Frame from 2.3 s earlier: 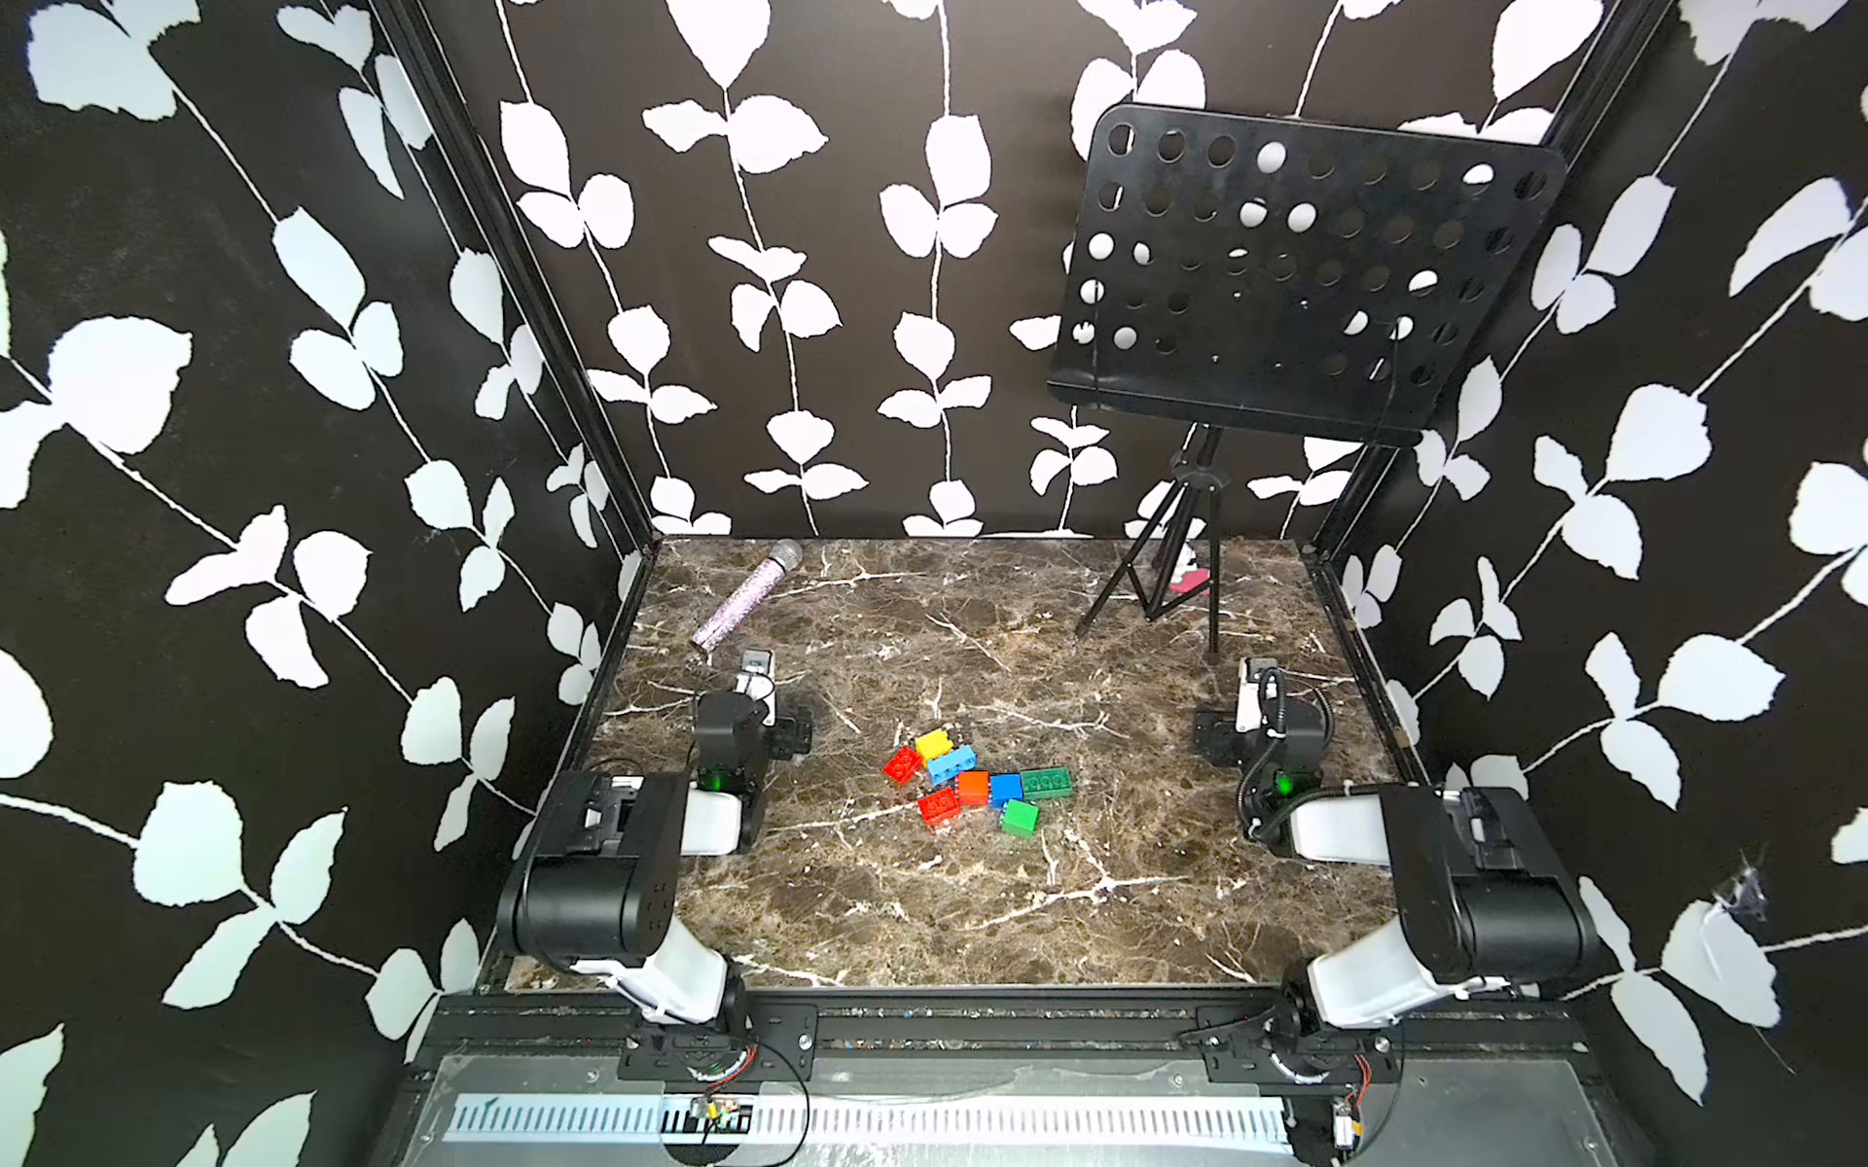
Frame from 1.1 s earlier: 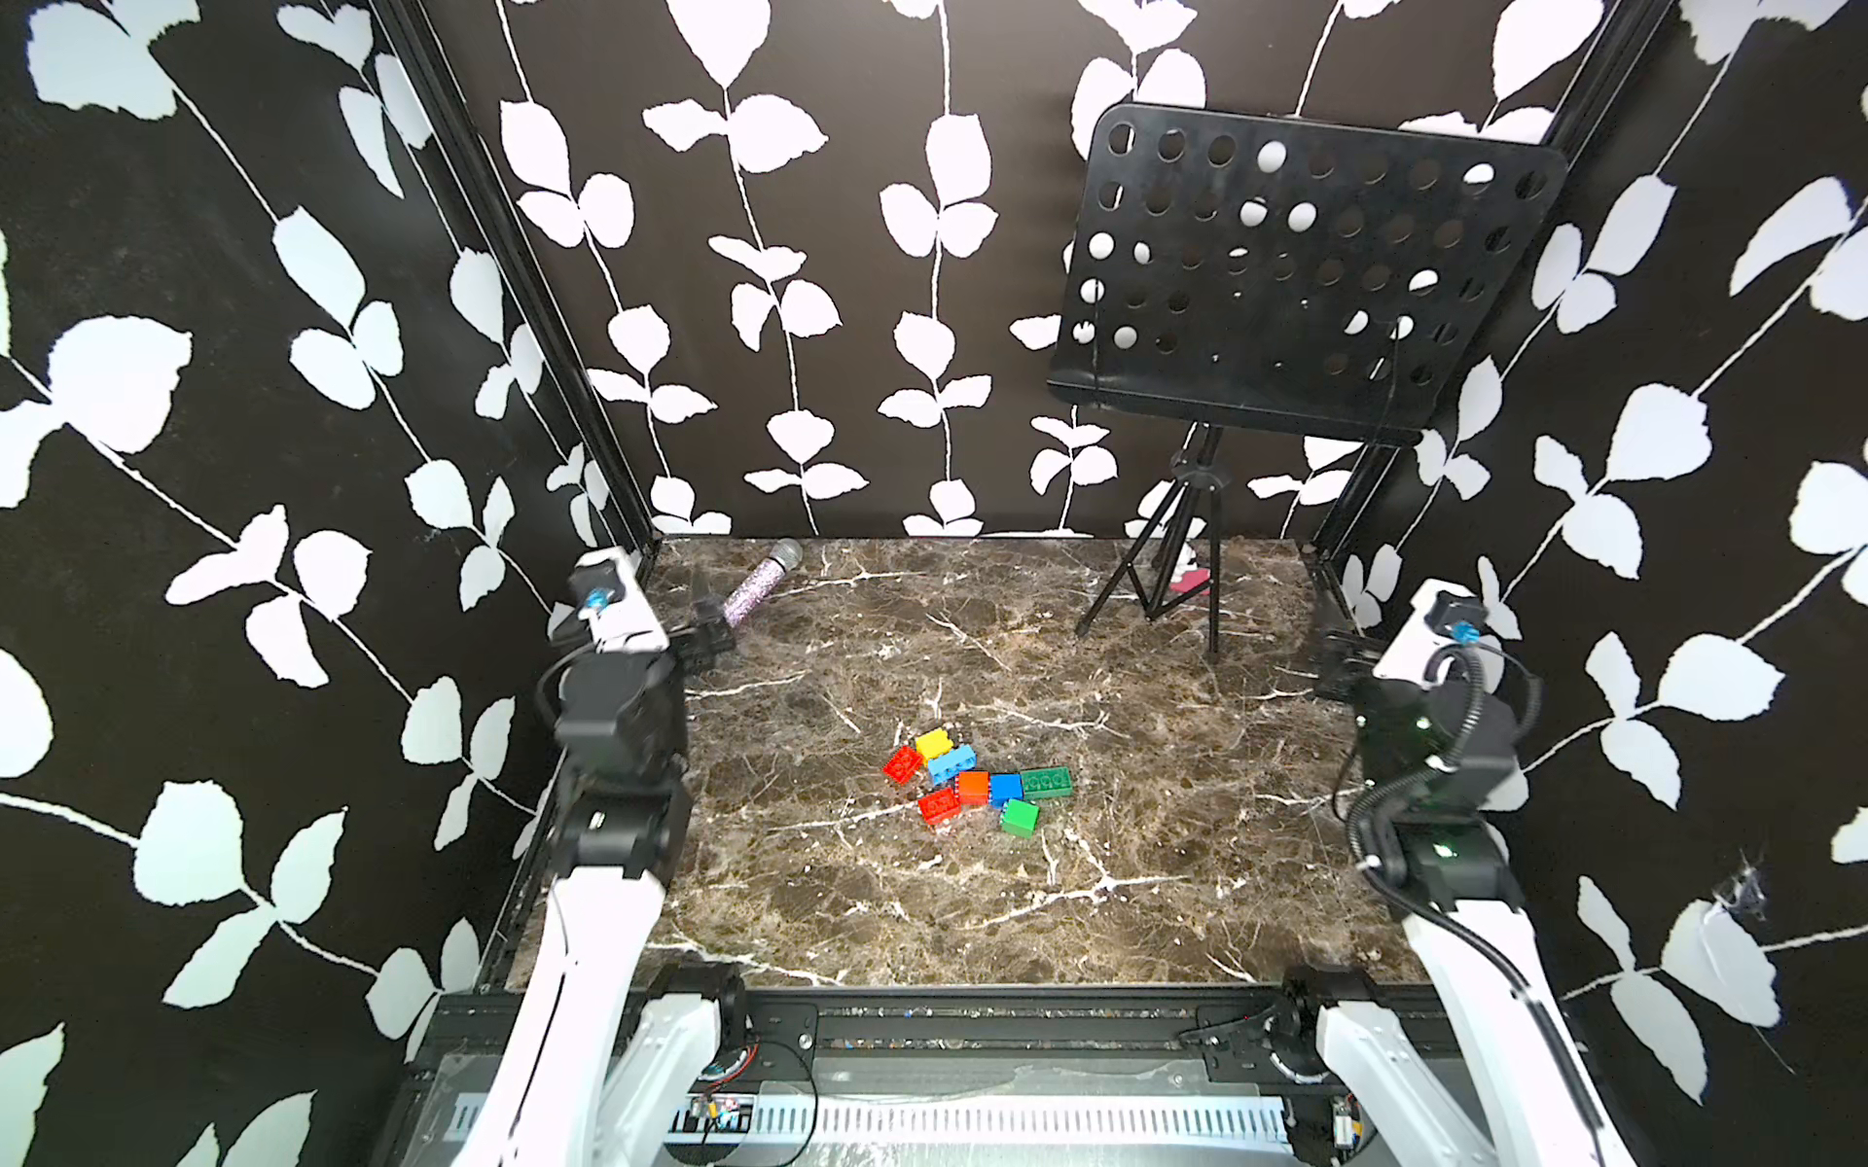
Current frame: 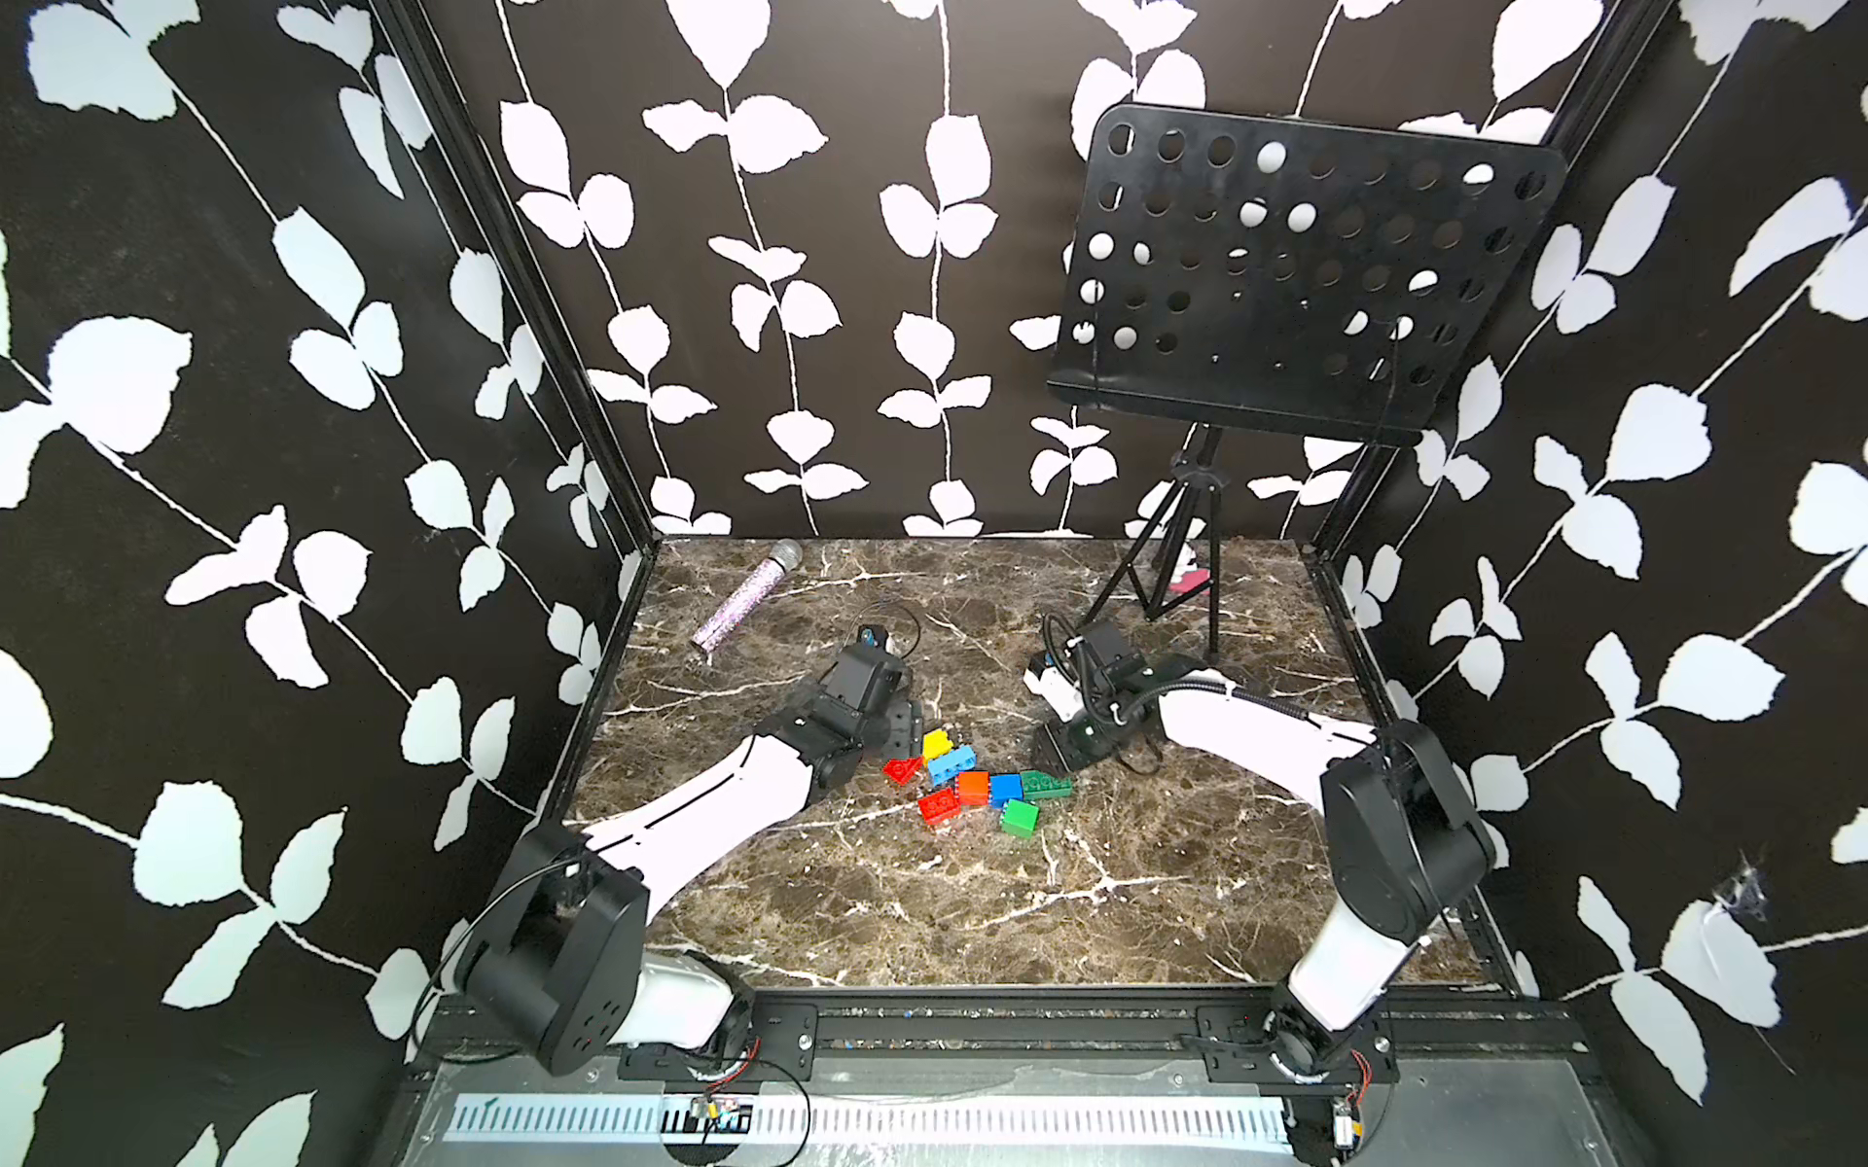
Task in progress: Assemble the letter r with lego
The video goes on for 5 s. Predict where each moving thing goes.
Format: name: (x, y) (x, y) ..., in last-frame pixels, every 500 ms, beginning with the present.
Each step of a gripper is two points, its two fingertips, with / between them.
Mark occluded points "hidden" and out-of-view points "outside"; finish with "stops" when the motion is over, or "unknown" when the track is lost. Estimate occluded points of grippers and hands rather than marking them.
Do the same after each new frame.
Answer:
small green square brick: (1019, 817) (1019, 817) (1016, 817) hidden hidden (1010, 750) (1019, 745) (1010, 756) (1010, 759) hidden (1010, 753)
left gripper: (893, 750)/(916, 747) (913, 760)/(939, 752) (919, 764)/(947, 755) (922, 767)/(951, 758) (911, 763)/(921, 738) (960, 724)/(957, 703) (983, 753)/(985, 733) (1004, 756)/(1007, 732) (1010, 767)/(1016, 747) stops
right gripper: (1030, 753)/(1048, 770) (1017, 799)/(1042, 822) (1010, 813)/(1034, 836) (1005, 816)/(1031, 837) (1004, 817)/(1030, 837) (1004, 741)/(1019, 764) stops

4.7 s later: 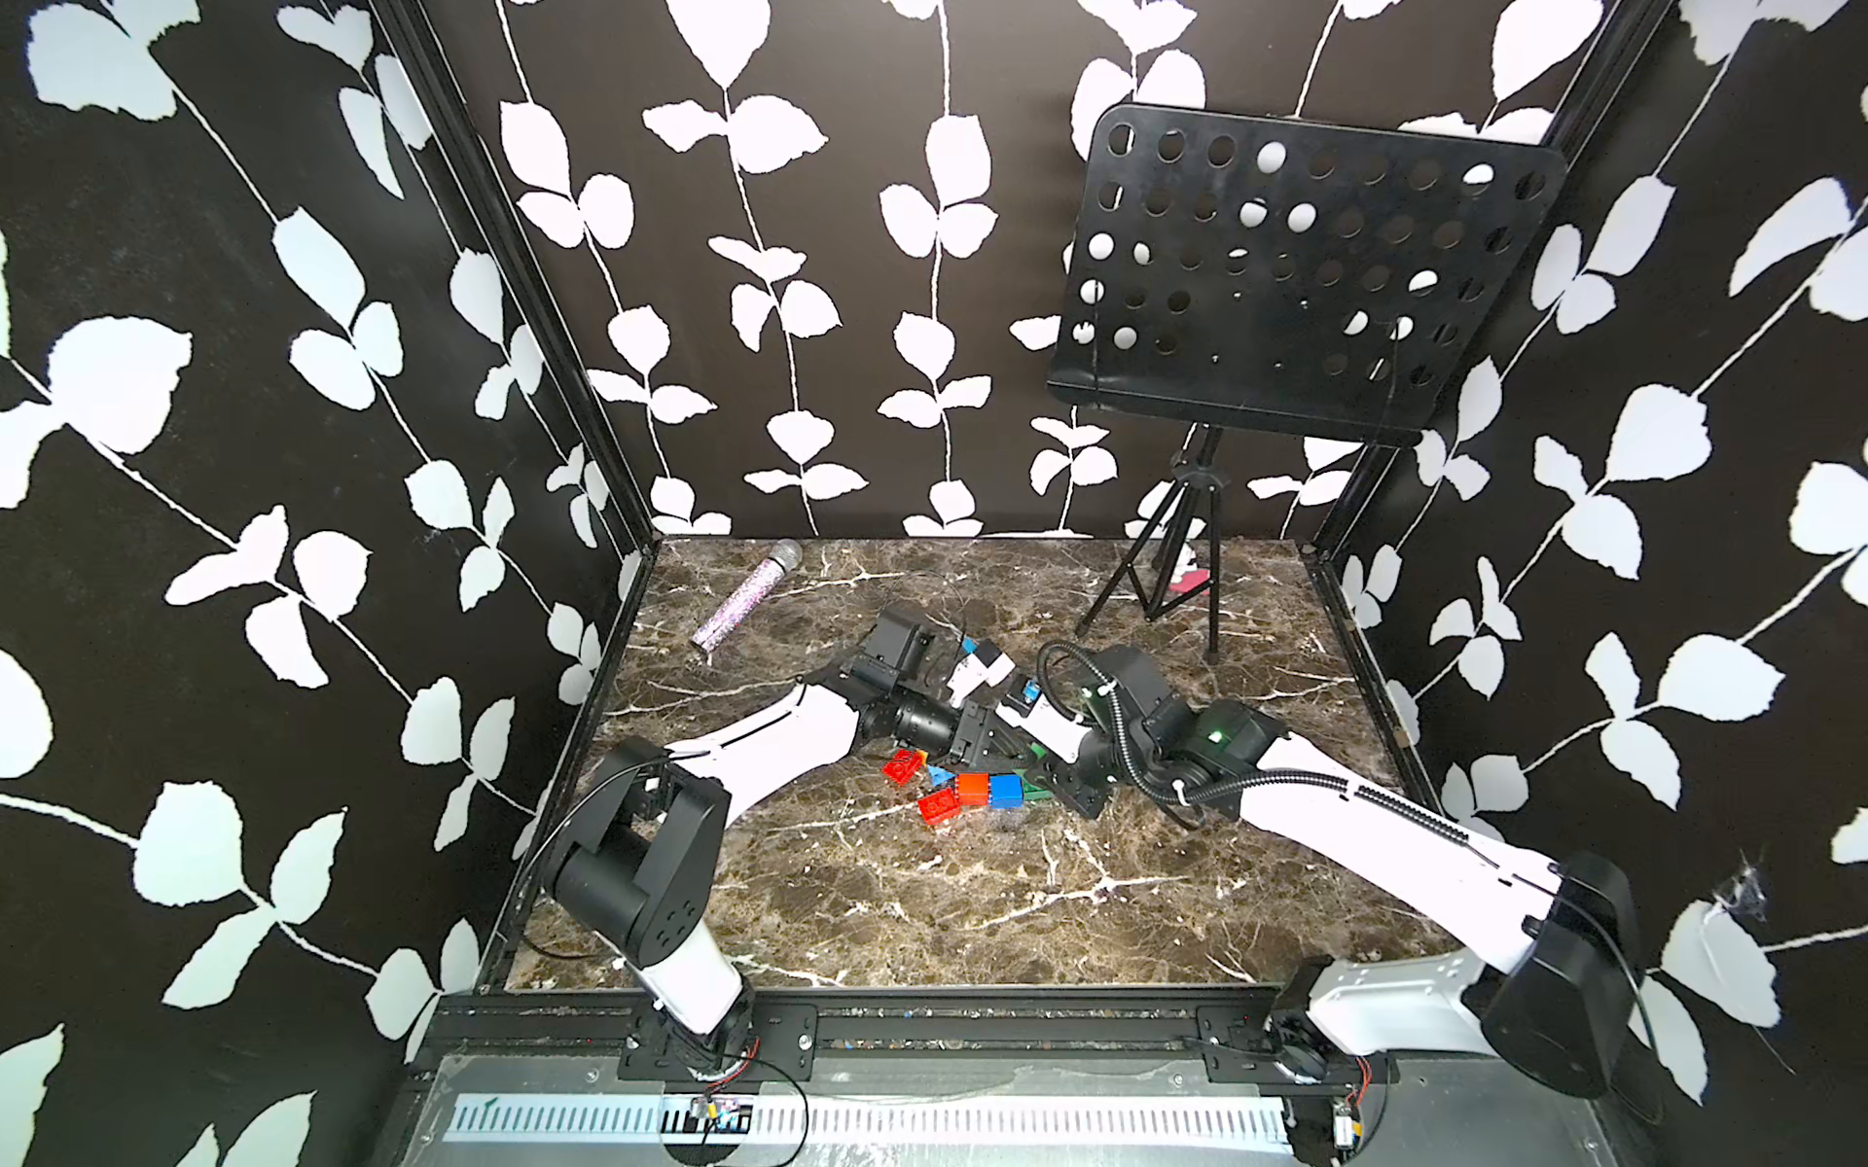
small green square brick: hidden (1010, 753) (908, 729) hidden hidden hidden hidden (937, 817) hidden (937, 811) (937, 811)
red brick: (940, 805) (940, 805) (940, 805) (942, 808) (955, 825) (968, 826) stops
left gripper: (1013, 767)/(1019, 747) (1013, 764)/(1019, 744) (899, 738)/(908, 718) (872, 761)/(886, 746) (933, 822)/(946, 808) (949, 820)/(967, 809) (939, 809)/(961, 804) (924, 813)/(956, 823) (926, 808)/(953, 807) (904, 750)/(901, 728) (906, 736)/(897, 714)
right gripper: (1013, 750)/(1024, 773) (1013, 747)/(1024, 770) (1045, 726)/(1057, 750) (1027, 750)/(1045, 771) (1027, 752)/(1045, 773) (1035, 752)/(1053, 775) (1035, 760)/(1053, 783) (1016, 780)/(1037, 801) (1001, 784)/(1022, 807) (972, 780)/(992, 801) (966, 778)/(985, 798)

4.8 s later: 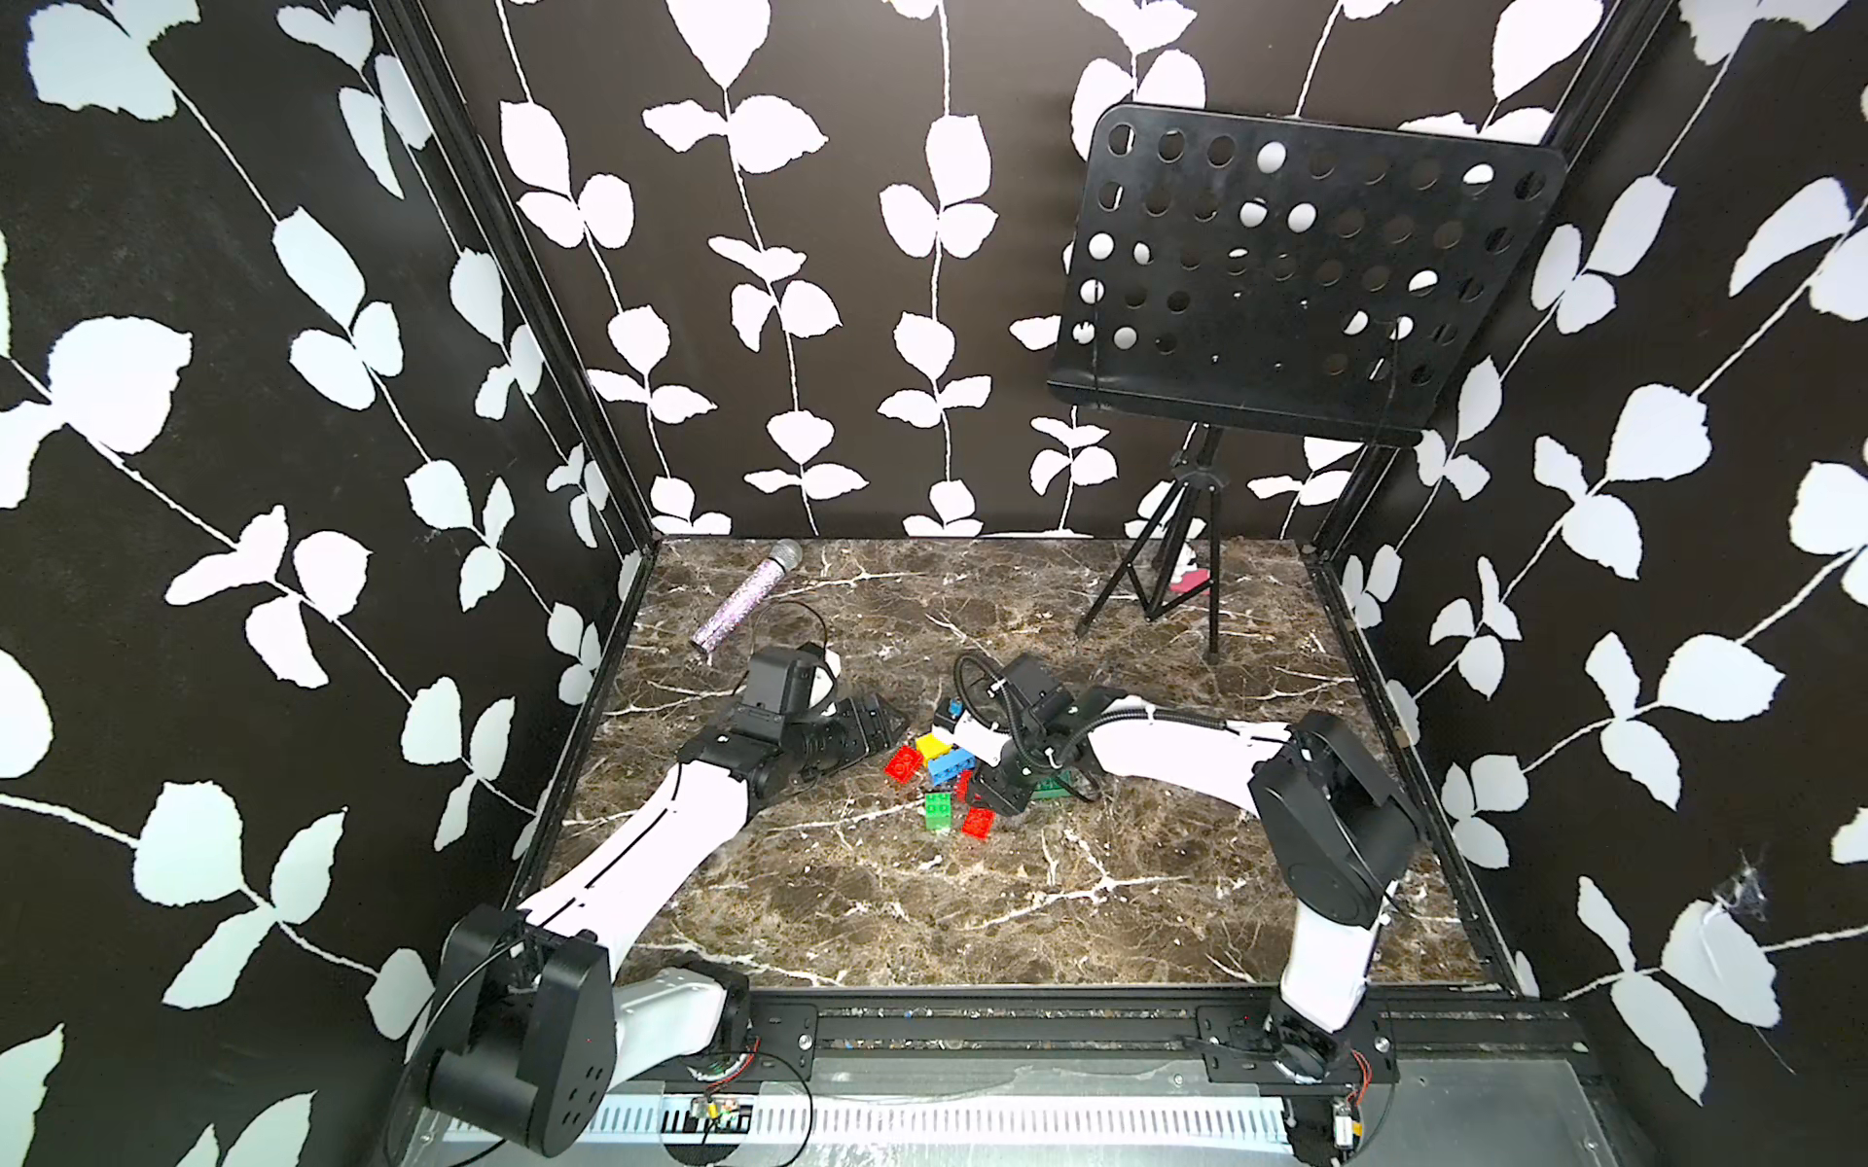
orange square brick: (972, 785) (969, 785) (976, 760) (981, 741) (985, 742) (988, 744) (998, 734) (1011, 731) (1011, 747) stops
left gripper: (905, 735)/(896, 712) (908, 738)/(899, 718) (927, 735)/(920, 711) (946, 733)/(941, 707) (963, 735)/(960, 710) (980, 737)/(979, 713) (990, 730)/(1002, 716) (996, 727)/(1027, 728) (953, 716)/(970, 705) (905, 692)/(906, 665) (904, 713)/(909, 687)
right gripper: (966, 779)/(986, 799) (966, 776)/(984, 796) (973, 750)/(988, 774) (978, 730)/(993, 756) (982, 732)/(996, 758) (985, 734)/(1000, 761) (1019, 724)/(1035, 751) (1068, 711)/(1085, 738) (1047, 718)/(1062, 744) (1019, 723)/(1032, 750) (1004, 736)/(1023, 759)

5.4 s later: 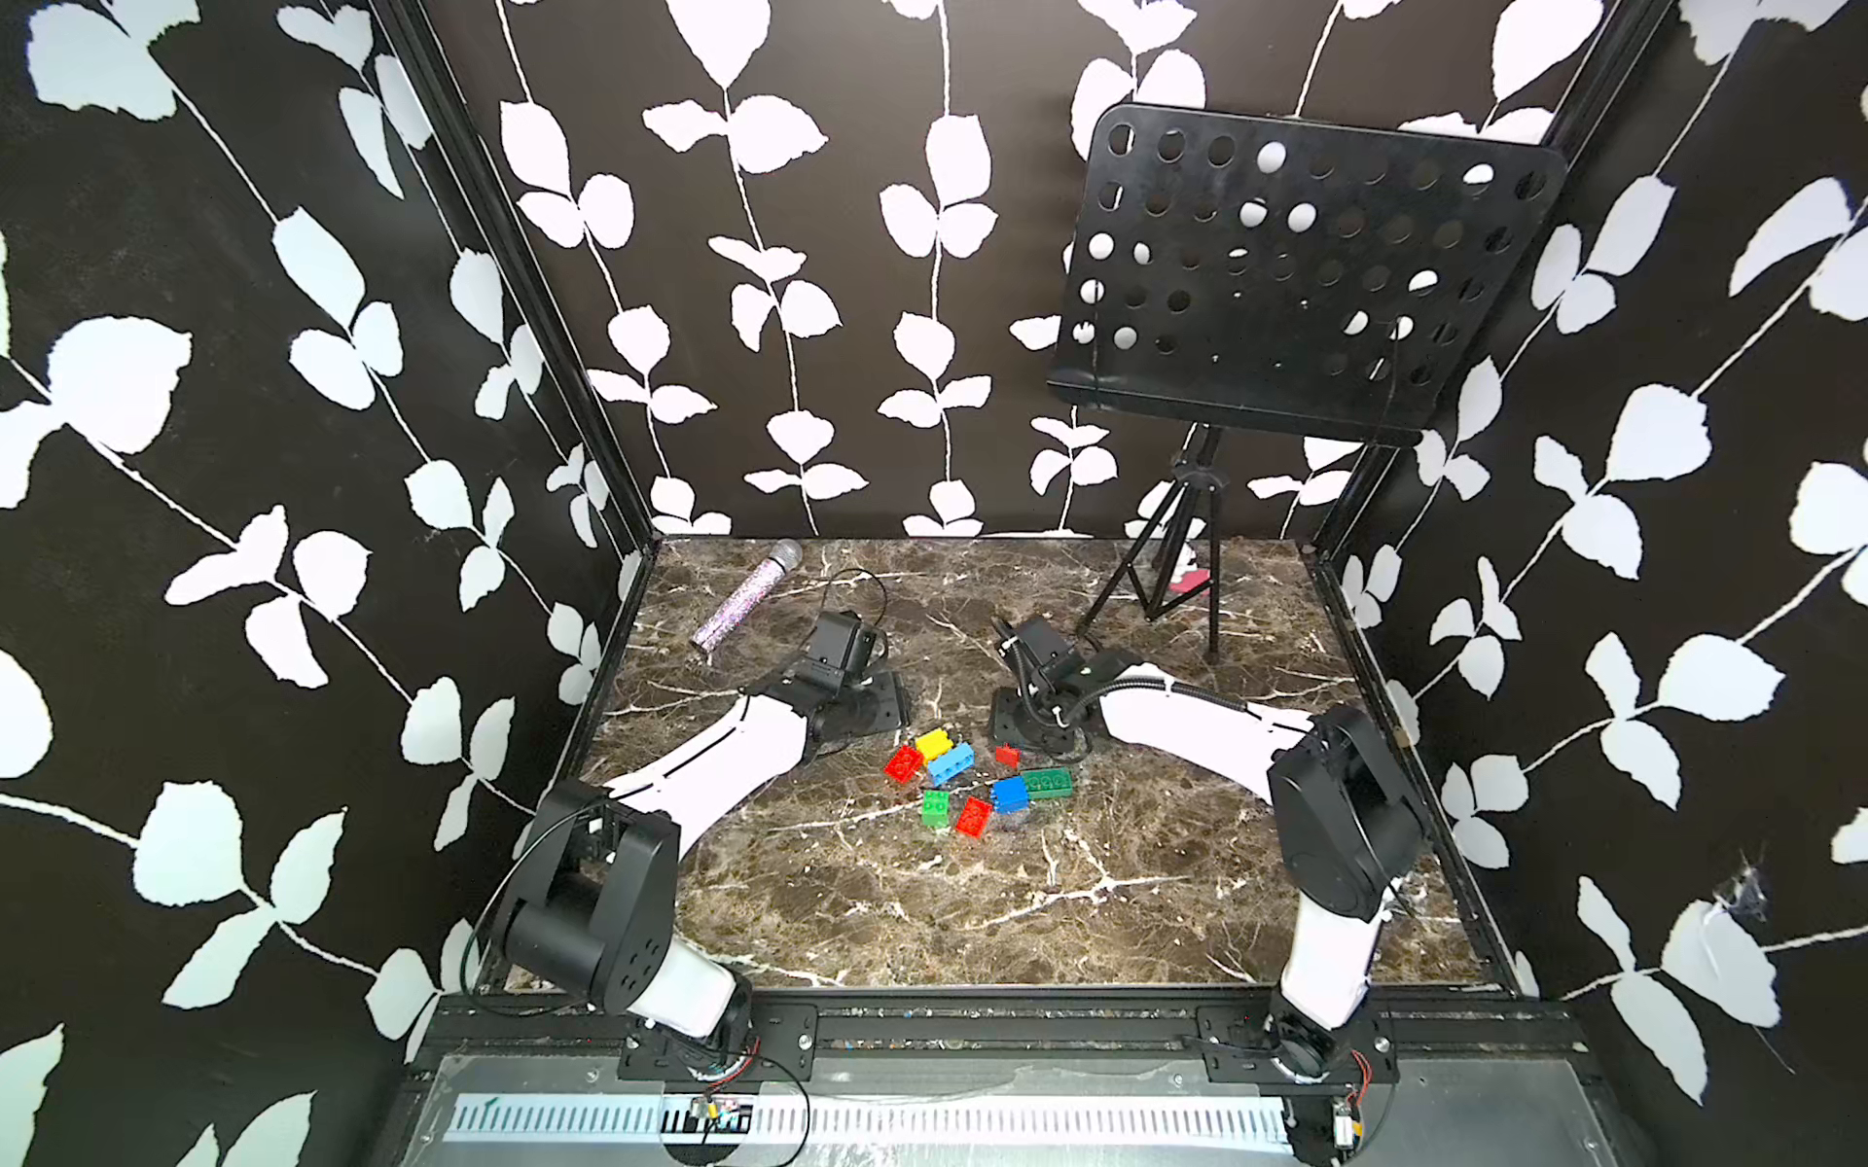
orange square brick: (1007, 753) (1007, 753) (1007, 753) (1007, 753) (1007, 753) hidden hidden (966, 768) (966, 759) hidden hidden
left gripper: (896, 726)/(905, 706) (890, 741)/(902, 721) (897, 750)/(908, 729) (899, 750)/(911, 730) (899, 753)/(914, 732) (881, 731)/(889, 708) (853, 705)/(855, 680) (831, 693)/(831, 670) (825, 699)/(824, 676) (812, 703)/(811, 681) (802, 707)/(799, 686)
right gripper: (992, 738)/(1022, 753) (986, 741)/(1022, 753) (986, 745)/(1022, 753) (987, 747)/(1024, 755) (989, 747)/(1024, 753) (991, 736)/(1021, 744) (980, 738)/(1006, 751) (955, 758)/(981, 777) (952, 755)/(977, 771) (937, 770)/(964, 784) (925, 784)/(954, 795)

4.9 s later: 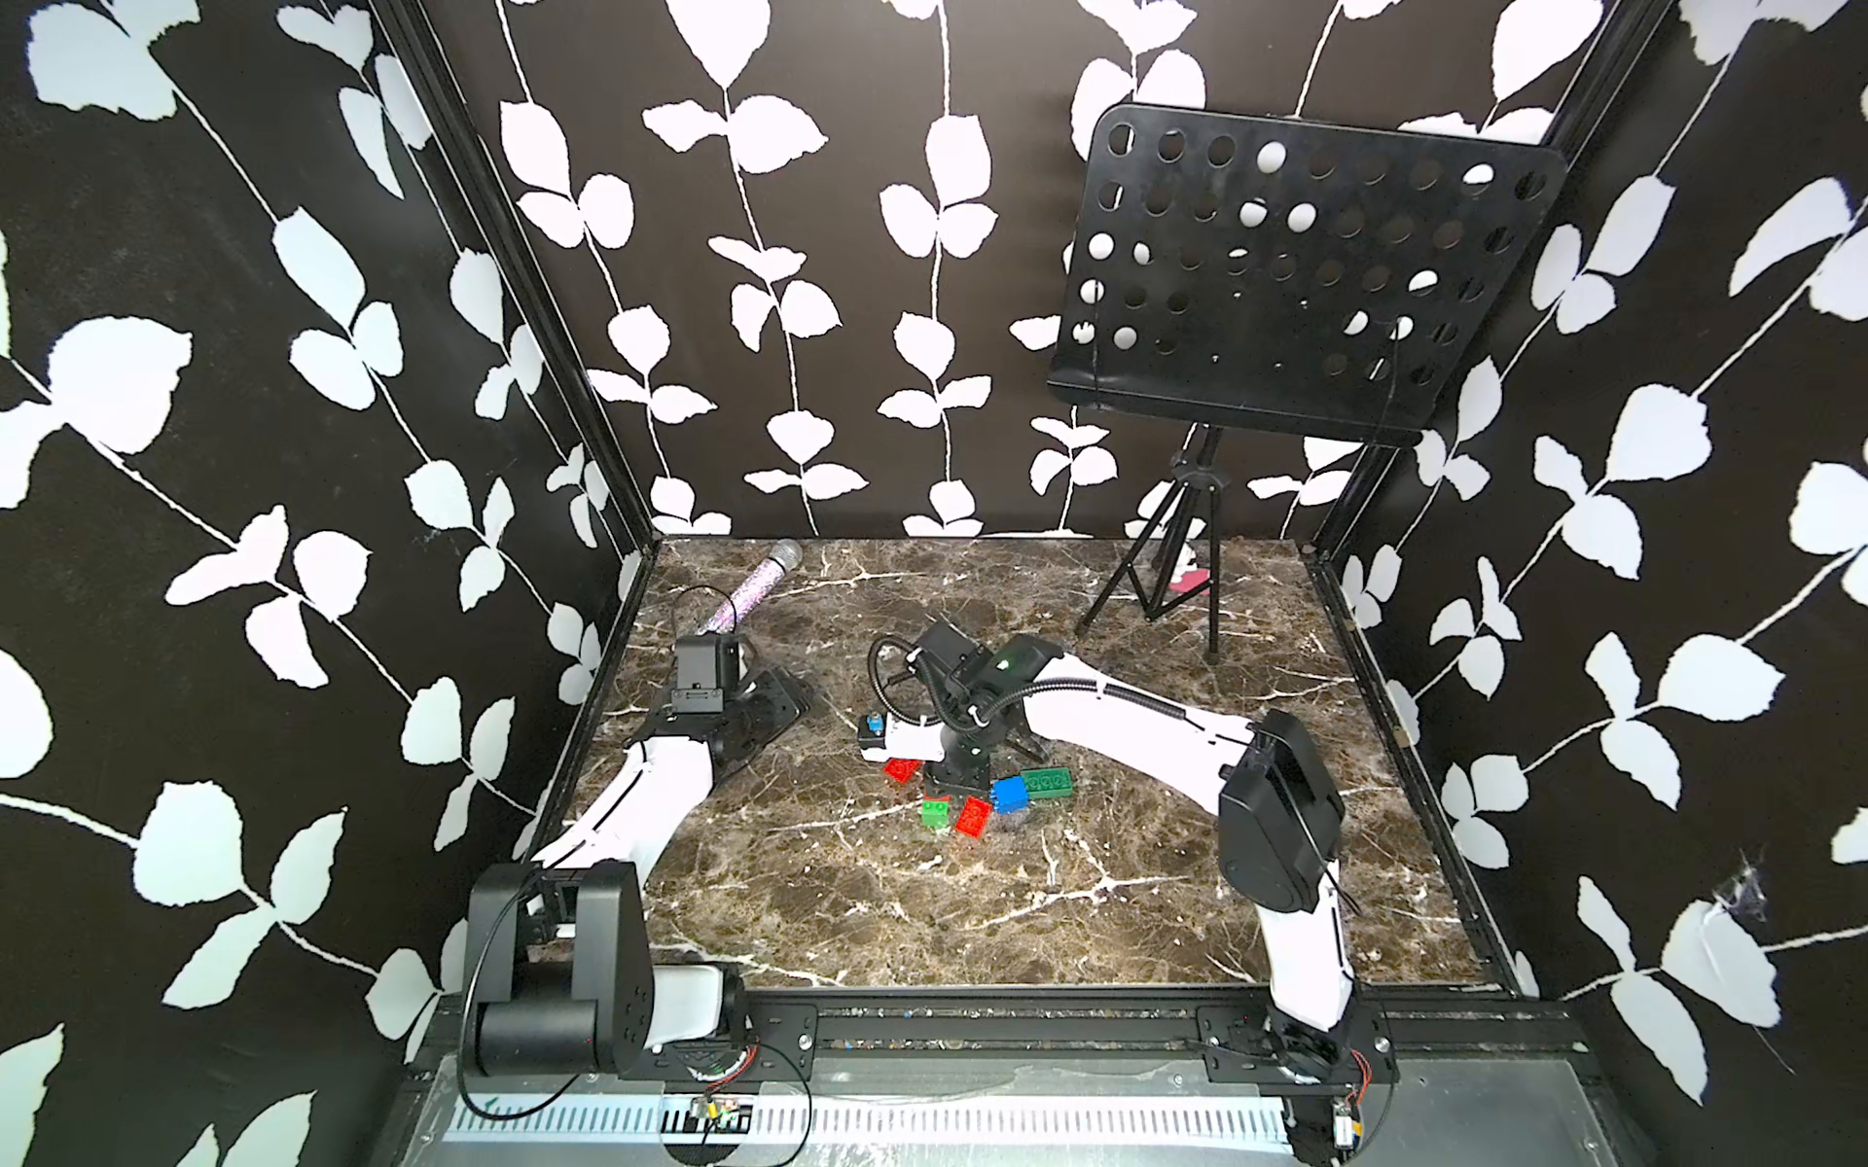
right gripper: (925, 782)/(954, 794) (922, 794)/(952, 802) (922, 794)/(952, 802) (922, 798)/(952, 807) (922, 797)/(952, 806) (911, 778)/(940, 789) (903, 796)/(932, 806) (921, 776)/(948, 789) (954, 735)/(977, 755) (991, 737)/(1008, 758) (973, 801)/(986, 826)

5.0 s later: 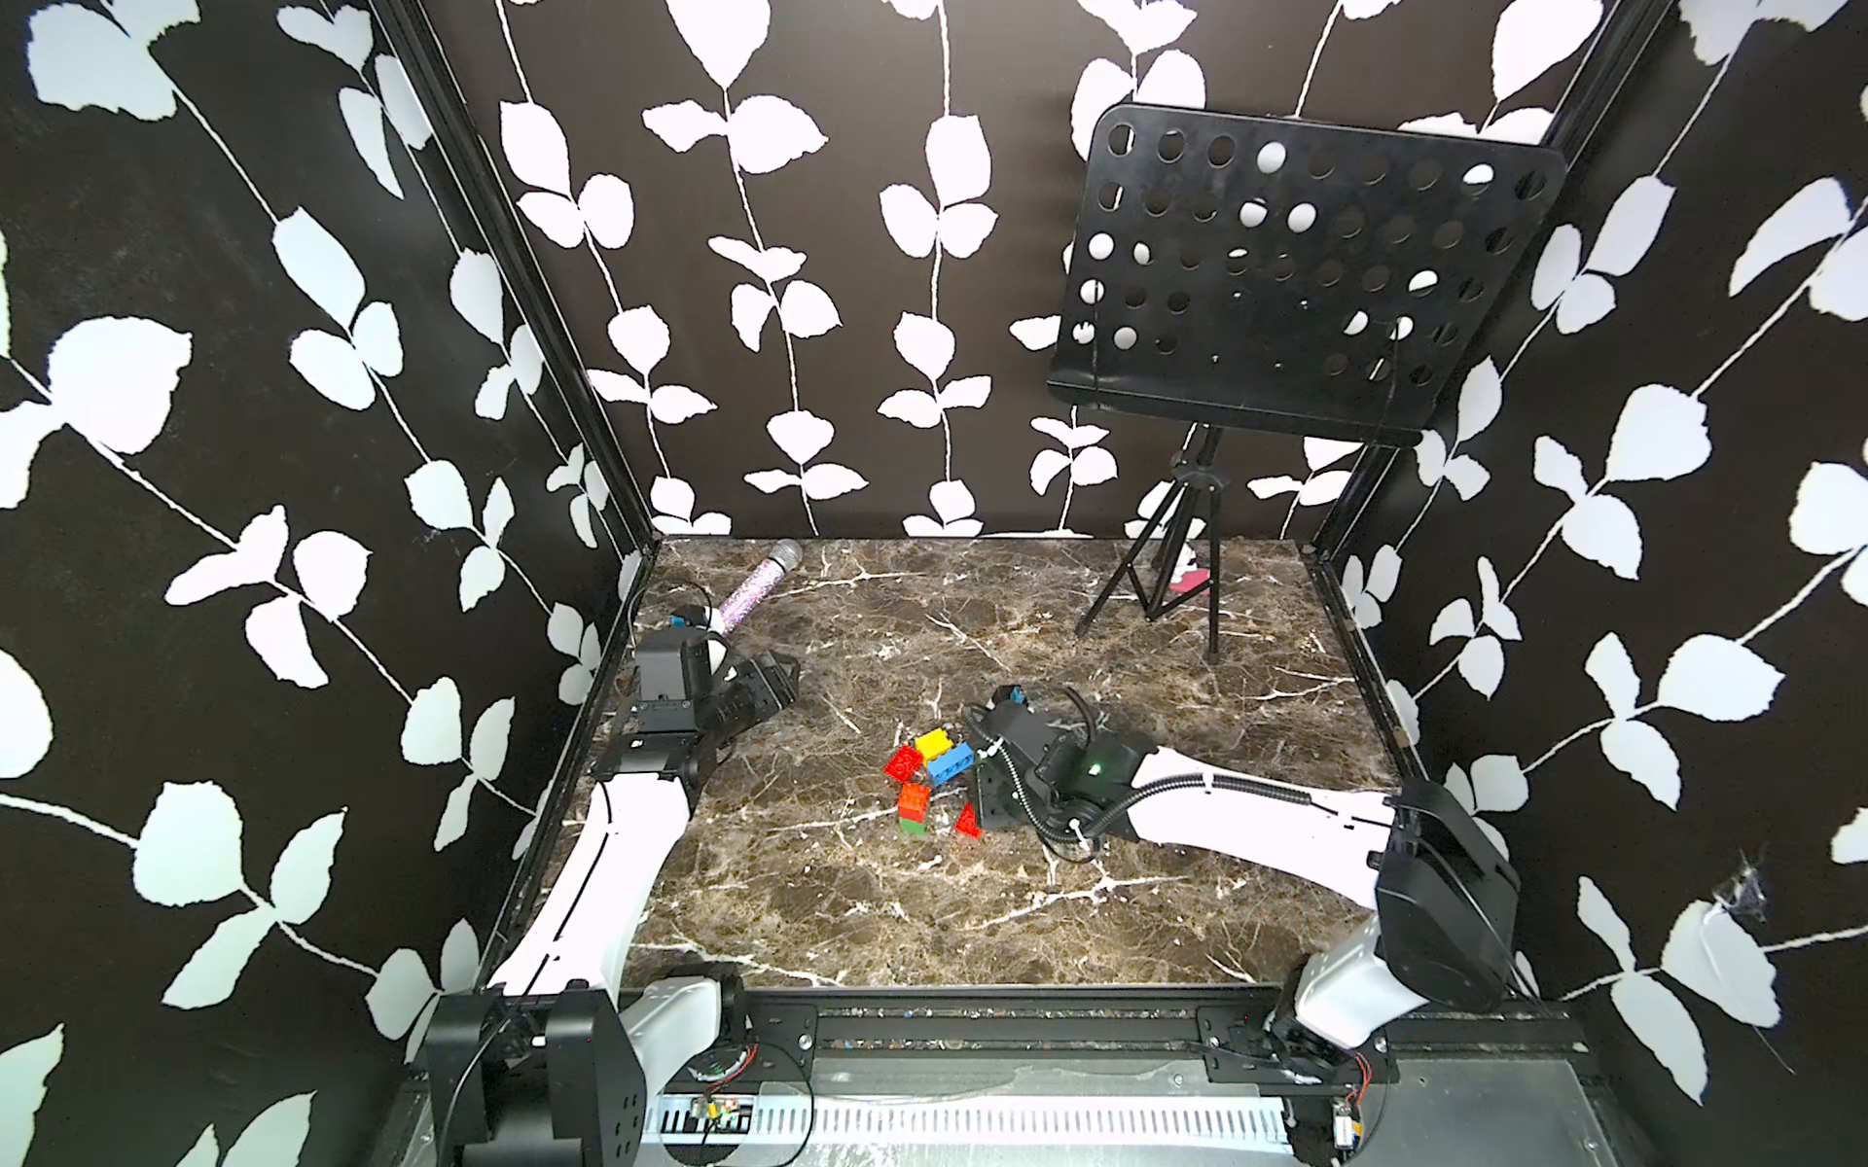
red brick: (972, 817) hidden hidden (972, 817) hidden hidden (1033, 693) (1033, 706) (1032, 709) (1026, 706) (1022, 694)
left gripper: (800, 691)/(794, 662) (811, 711)/(805, 681) (814, 715)/(808, 688) (814, 718)/(808, 691) (816, 716)/(811, 689) (831, 708)/(832, 677) (958, 740)/(983, 702) (983, 755)/(1000, 719) (1013, 741)/(1020, 710) (1028, 727)/(1023, 698) (1030, 718)/(1019, 689)
right gripper: (975, 799)/(986, 826) (947, 824)/(981, 834) (951, 820)/(986, 829) (952, 817)/(989, 823) (954, 813)/(987, 820) (977, 774)/(995, 791) (1027, 684)/(1033, 701) (1027, 695)/(1033, 710) (1024, 697)/(1030, 711) (1033, 689)/(1038, 703) (1077, 665)/(1083, 680)

